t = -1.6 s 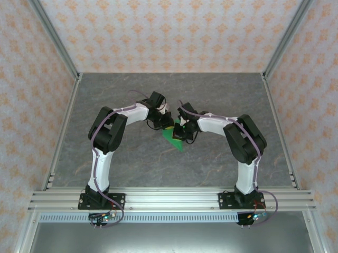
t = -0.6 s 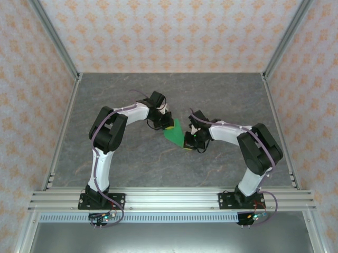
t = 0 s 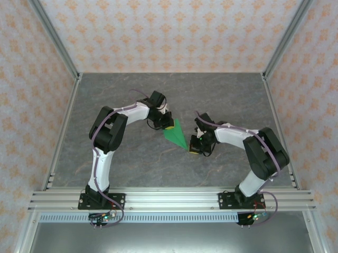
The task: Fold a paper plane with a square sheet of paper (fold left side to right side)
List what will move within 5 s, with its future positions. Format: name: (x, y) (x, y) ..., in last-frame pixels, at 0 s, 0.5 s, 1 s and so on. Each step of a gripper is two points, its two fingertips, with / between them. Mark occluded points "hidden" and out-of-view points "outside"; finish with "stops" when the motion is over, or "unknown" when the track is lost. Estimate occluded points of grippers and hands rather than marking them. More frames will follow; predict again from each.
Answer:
green folded paper: (175, 133) (175, 133) (175, 133) (175, 133) (175, 133) (175, 133) (175, 133) (175, 131) (176, 124) (179, 100) (183, 88)
robot's left gripper: (172, 127)/(172, 127) (172, 127)/(172, 127) (172, 127)/(172, 127) (172, 128)/(174, 126) (162, 117)/(169, 113) (165, 128)/(171, 124) (168, 125)/(172, 122) (171, 121)/(174, 119) (173, 114)/(174, 114) (176, 80)/(176, 80) (180, 70)/(180, 70)
robot's right gripper: (191, 152)/(192, 152) (183, 141)/(183, 141) (182, 144)/(183, 144) (193, 152)/(194, 152) (186, 131)/(195, 133) (181, 125)/(190, 128) (180, 126)/(189, 129) (182, 127)/(191, 130) (190, 122)/(199, 127) (196, 104)/(201, 110) (184, 99)/(186, 102)

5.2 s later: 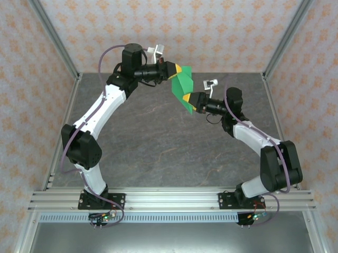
green folded paper: (183, 87) (183, 93) (184, 98) (184, 111) (181, 125) (181, 129) (181, 130) (181, 130) (178, 129) (174, 129) (174, 130)
robot's left gripper: (180, 70)/(181, 70) (180, 76)/(180, 75) (153, 86)/(163, 82) (115, 99)/(129, 94) (107, 100)/(123, 95) (112, 102)/(127, 97) (150, 116)/(161, 111) (170, 122)/(178, 118) (176, 121)/(176, 121) (170, 118)/(170, 118) (171, 119)/(171, 119)
robot's right gripper: (183, 98)/(185, 101) (184, 103)/(185, 104) (188, 107)/(190, 108) (189, 119)/(190, 119) (184, 130)/(185, 128) (180, 143)/(187, 132) (191, 120)/(210, 117) (200, 117)/(213, 124) (195, 118)/(204, 122) (184, 116)/(190, 119) (178, 119)/(182, 122)

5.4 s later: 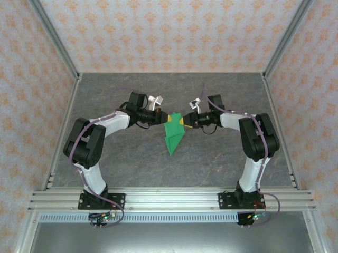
robot's left gripper: (171, 120)/(171, 120) (161, 119)/(169, 117) (168, 130)/(180, 137) (170, 137)/(181, 145) (170, 138)/(177, 145) (171, 140)/(176, 144) (172, 141)/(176, 144) (173, 143)/(175, 144) (174, 143)/(175, 144) (174, 140)/(174, 140) (176, 138)/(177, 138)
robot's right gripper: (179, 123)/(181, 124) (182, 126)/(183, 126) (184, 120)/(184, 120) (181, 120)/(181, 120) (181, 122)/(181, 122) (181, 124)/(181, 124) (182, 124)/(182, 125) (182, 124)/(182, 125) (183, 121)/(186, 123) (199, 110)/(207, 115) (184, 123)/(190, 127)

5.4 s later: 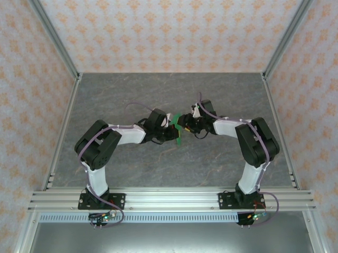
robot's left gripper: (179, 136)/(179, 135) (179, 138)/(179, 138) (179, 138)/(181, 138) (174, 136)/(179, 134) (169, 127)/(174, 124) (171, 128)/(175, 126) (173, 128)/(176, 126) (175, 126)/(175, 126) stops
robot's right gripper: (178, 123)/(183, 127) (178, 124)/(182, 127) (178, 125)/(182, 127) (178, 125)/(182, 128) (178, 125)/(182, 128) (178, 125)/(182, 128) (178, 125)/(182, 128) (178, 125)/(182, 128) (178, 114)/(185, 120) (175, 110)/(184, 117) (172, 110)/(182, 116)

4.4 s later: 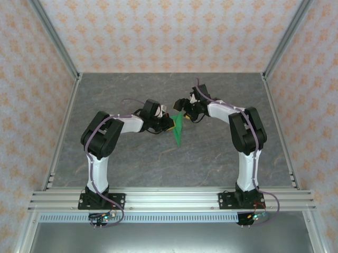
robot's right gripper: (175, 109)/(184, 115) (173, 110)/(182, 117) (172, 111)/(182, 117) (172, 112)/(182, 117) (172, 112)/(182, 118) (174, 111)/(184, 116) (177, 118)/(178, 119) (176, 122)/(177, 123) (176, 122)/(177, 122) (176, 123)/(177, 123) (176, 116)/(183, 119)

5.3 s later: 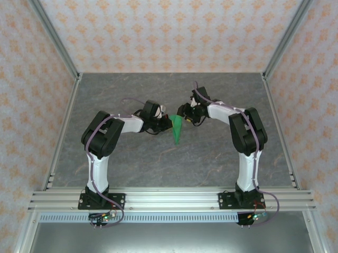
robot's left gripper: (172, 126)/(172, 126) (172, 126)/(172, 126) (171, 127)/(171, 126) (171, 127)/(171, 126) (169, 121)/(172, 120) (179, 133)/(186, 133) (169, 131)/(179, 135) (179, 134)/(188, 139) (177, 135)/(183, 138) (180, 136)/(181, 137) (178, 139)/(179, 140)
robot's right gripper: (178, 115)/(185, 118) (175, 112)/(182, 116) (174, 113)/(181, 117) (174, 113)/(181, 117) (174, 114)/(181, 117) (174, 114)/(181, 118) (175, 114)/(181, 118) (175, 114)/(181, 118) (175, 115)/(182, 118) (175, 114)/(182, 118) (177, 107)/(186, 113)

